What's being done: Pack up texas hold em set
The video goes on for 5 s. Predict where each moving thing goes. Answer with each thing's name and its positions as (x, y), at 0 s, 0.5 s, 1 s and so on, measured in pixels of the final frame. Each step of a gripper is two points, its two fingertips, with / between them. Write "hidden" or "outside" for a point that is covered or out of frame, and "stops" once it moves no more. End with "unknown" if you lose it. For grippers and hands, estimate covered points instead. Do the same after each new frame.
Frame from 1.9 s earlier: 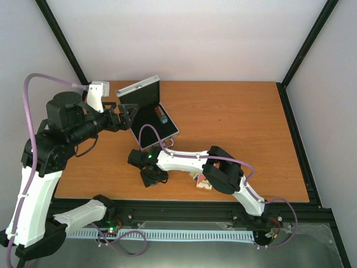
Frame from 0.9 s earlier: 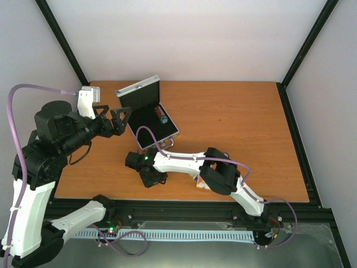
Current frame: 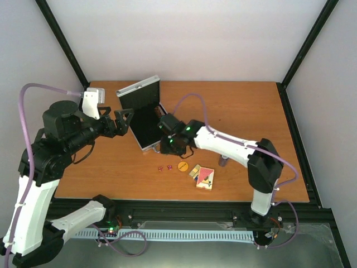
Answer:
teal poker chip stack: hidden (172, 116) (170, 109) (167, 103) (163, 101) (160, 99) (160, 99) (160, 101) (158, 100) (162, 103) (164, 105)
robot's left gripper: (111, 108)/(134, 111) (138, 118)/(155, 123) (146, 114)/(162, 117) (149, 109)/(165, 111) (151, 106)/(167, 108) (151, 101)/(166, 101) (157, 98)/(166, 98) (162, 99)/(165, 99) (159, 97)/(162, 97) (163, 103)/(165, 104) (164, 117)/(166, 119)
robot's right gripper: (161, 150)/(170, 151) (171, 112)/(177, 118) (167, 105)/(172, 112) (165, 97)/(169, 104) (162, 97)/(166, 104) (158, 97)/(162, 105) (159, 95)/(163, 103) (159, 96)/(163, 104) (155, 94)/(166, 111) (169, 82)/(182, 98) (194, 96)/(212, 106)

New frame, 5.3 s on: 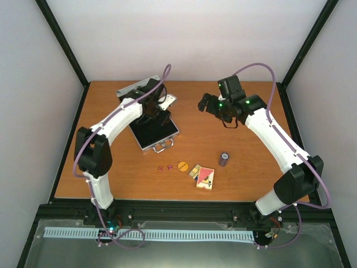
robot's left gripper: (165, 119)/(168, 121) (170, 121)/(172, 123) (165, 123)/(167, 124) (162, 122)/(164, 123) (165, 126)/(167, 127) (165, 124)/(167, 125) (163, 123)/(167, 126) (163, 123)/(169, 127) (161, 121)/(167, 126) (159, 117)/(165, 122) (156, 117)/(163, 122)
robot's right gripper: (199, 105)/(218, 114) (208, 111)/(226, 120) (209, 112)/(227, 121) (209, 113)/(227, 122) (209, 113)/(227, 122) (210, 114)/(227, 123) (210, 114)/(227, 124) (210, 117)/(227, 125) (209, 118)/(227, 127) (209, 121)/(227, 130) (209, 122)/(227, 131)

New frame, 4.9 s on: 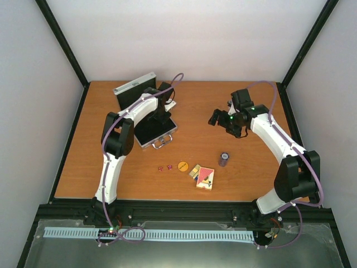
purple poker chip stack: (224, 159) (224, 159) (224, 159) (224, 159) (224, 159) (223, 159) (223, 159) (222, 156) (210, 136) (169, 125) hidden
robot's left gripper: (156, 117)/(163, 122) (155, 113)/(163, 118) (158, 109)/(167, 115) (155, 105)/(172, 114) (152, 102)/(171, 109) (146, 107)/(165, 114) (143, 109)/(162, 116) (140, 109)/(160, 117) (136, 103)/(157, 109) (105, 97)/(131, 100) (100, 107)/(124, 110)
robot's right gripper: (209, 122)/(227, 131) (209, 122)/(226, 131) (209, 124)/(226, 132) (215, 136)/(234, 143) (217, 153)/(237, 157) (220, 157)/(234, 159) (218, 158)/(230, 160) (219, 158)/(227, 159) (212, 132)/(220, 134) (162, 121)/(171, 122) (133, 110)/(141, 109)

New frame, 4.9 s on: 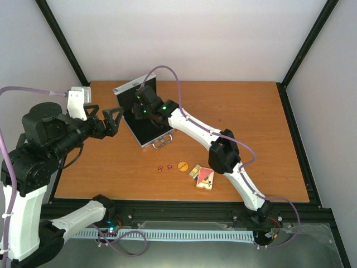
robot's left gripper: (99, 106)/(124, 109) (100, 111)/(124, 114) (103, 114)/(126, 118) (105, 117)/(128, 120) (106, 118)/(129, 121) (107, 118)/(130, 121) (111, 117)/(133, 120) (115, 116)/(138, 119) (121, 124)/(143, 128) (121, 125)/(142, 129) (120, 126)/(141, 130)
robot's right gripper: (134, 110)/(142, 109) (130, 115)/(137, 114) (128, 119)/(135, 117) (130, 121)/(137, 119) (129, 121)/(137, 119) (126, 125)/(137, 122) (124, 118)/(143, 113) (168, 139)/(189, 137) (203, 170)/(222, 171) (196, 174)/(215, 177) (198, 178)/(214, 180)

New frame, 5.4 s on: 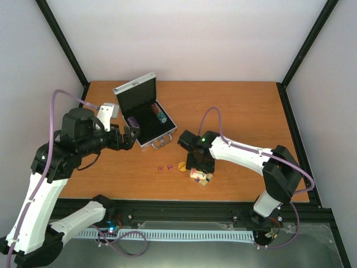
red card deck box: (199, 171) (162, 129) (143, 110) (139, 106) (137, 111) (140, 116) (141, 118) (142, 117) stops
robot's left gripper: (119, 127)/(140, 131) (110, 123)/(133, 128) (97, 126)/(120, 131) (93, 127)/(117, 131) (94, 127)/(117, 131) (94, 129)/(118, 133) (94, 130)/(118, 134) (94, 130)/(118, 134) (94, 130)/(117, 134) (97, 129)/(121, 132) (128, 131)/(149, 133)
robot's right gripper: (191, 167)/(206, 170) (154, 121)/(167, 127) (138, 103)/(148, 110) (135, 98)/(144, 106) (132, 104)/(141, 111) (135, 109)/(145, 116) (137, 111)/(147, 118) (134, 110)/(149, 120) (132, 105)/(148, 114) (150, 107)/(169, 113) (196, 105)/(215, 113)

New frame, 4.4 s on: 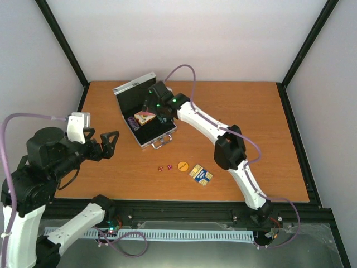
robot's left gripper: (95, 130)/(119, 132) (125, 131)/(146, 132) (142, 127)/(160, 133) (143, 114)/(158, 122) (144, 115)/(158, 124) (137, 118)/(152, 126) (139, 117)/(155, 124) (139, 118)/(155, 124) (140, 120)/(156, 125) stops
robot's right gripper: (145, 106)/(164, 112) (193, 103)/(212, 111) (212, 112)/(230, 121) (220, 111)/(237, 121) (229, 112)/(245, 123) (229, 113)/(244, 125) (231, 116)/(247, 127) (231, 118)/(247, 129) stops

